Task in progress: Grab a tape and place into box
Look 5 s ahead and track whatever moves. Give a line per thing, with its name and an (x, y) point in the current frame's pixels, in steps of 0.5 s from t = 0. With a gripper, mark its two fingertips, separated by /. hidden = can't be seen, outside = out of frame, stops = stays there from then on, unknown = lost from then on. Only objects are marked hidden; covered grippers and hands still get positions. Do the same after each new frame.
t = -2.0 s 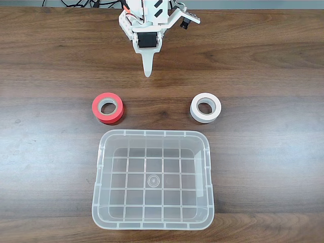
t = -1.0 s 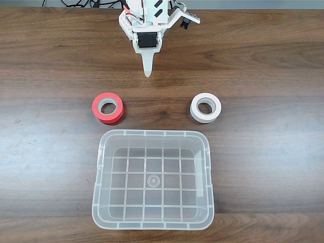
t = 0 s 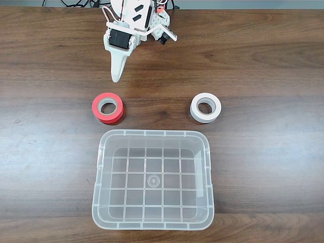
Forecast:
red tape roll: (108, 108) (108, 108) (108, 108) (108, 108) (108, 108) (104, 110) (105, 109) (103, 106) (99, 90) (99, 79) (132, 139)
gripper: (114, 83)/(114, 83) (113, 77)/(113, 77) (109, 81)/(109, 81) (105, 85)/(105, 85) (103, 89)/(100, 104) (104, 94)/(101, 110) (105, 94)/(104, 103) (105, 94)/(104, 97) (101, 74)/(100, 77) (99, 69)/(99, 71) (127, 120)/(128, 123)

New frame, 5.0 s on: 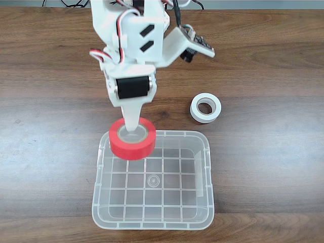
red tape roll: (132, 139) (135, 175) (135, 177) (135, 180) stops
clear plastic box: (153, 180) (152, 177) (150, 171) stops
gripper: (127, 120)/(128, 123) (132, 158)/(133, 161) (133, 161)/(135, 168) (131, 163)/(134, 178) (129, 117)/(129, 117) (133, 65)/(133, 65) (146, 62)/(146, 62) (151, 80)/(151, 80) (146, 83)/(146, 83) stops

